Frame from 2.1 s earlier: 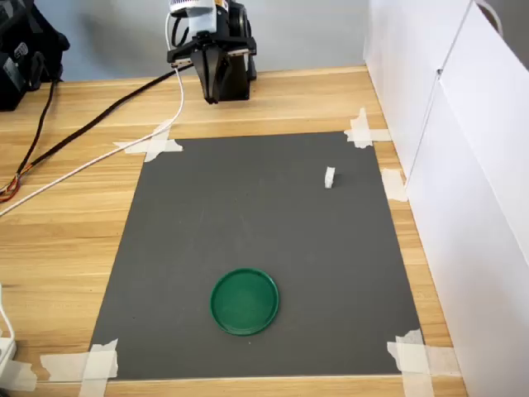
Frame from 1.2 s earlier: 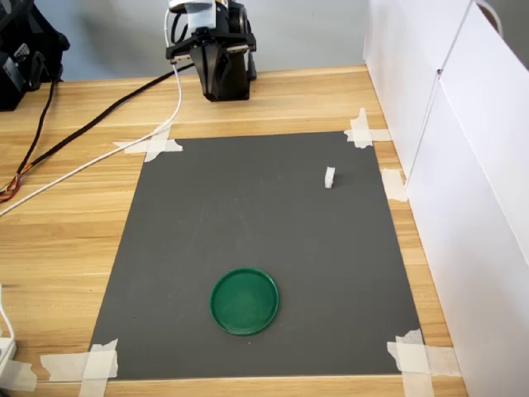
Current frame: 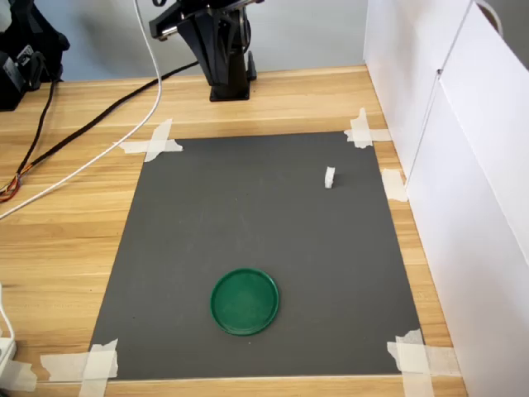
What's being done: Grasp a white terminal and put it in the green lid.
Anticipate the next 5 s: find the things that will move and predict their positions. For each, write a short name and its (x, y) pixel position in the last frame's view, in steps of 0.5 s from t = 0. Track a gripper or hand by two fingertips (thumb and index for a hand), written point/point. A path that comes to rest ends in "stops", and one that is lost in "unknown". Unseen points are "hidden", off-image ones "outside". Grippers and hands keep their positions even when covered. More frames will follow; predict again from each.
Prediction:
operator's hand: outside outside outside outside outside outside outside outside (5, 108)/(30, 103) (8, 108)/(34, 106) (8, 114)/(35, 113)
gripper: (226, 87)/(226, 87) (278, 90)/(278, 90) (312, 99)/(312, 99) (327, 97)/(325, 99) (332, 102)/(307, 130) (340, 111)/(307, 141) (358, 129)/(315, 155) (355, 142)/(309, 160) (364, 158)/(317, 175) (365, 160)/(317, 171) (358, 166)/(312, 176)

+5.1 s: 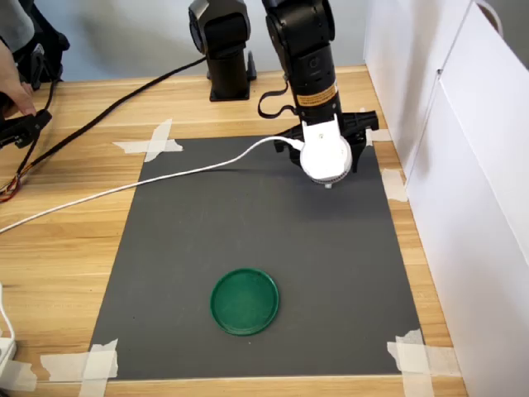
white terminal block: (330, 178) (330, 178) hidden hidden (333, 185) (259, 220) hidden hidden hidden (241, 304) (241, 304)
operator's hand: (7, 115)/(35, 114) (11, 121)/(35, 121) (14, 126)/(30, 127) (12, 124)/(26, 124) outside outside outside outside outside outside outside
gripper: (358, 166)/(312, 176) (349, 173)/(317, 179) (341, 177)/(319, 181) (335, 178)/(327, 179) (356, 179)/(347, 182) (259, 219)/(250, 220) (239, 264)/(230, 266) (242, 281)/(233, 283) (252, 289)/(225, 294) (252, 284)/(219, 289) (207, 172)/(206, 172)

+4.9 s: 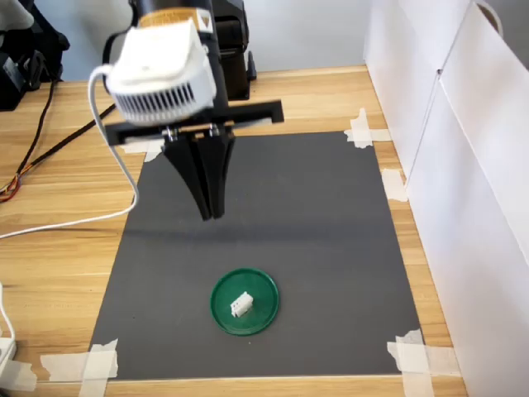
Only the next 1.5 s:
gripper: (214, 211)/(212, 211) (193, 41)/(193, 41) (204, 19)/(204, 19) (218, 82)/(218, 82)

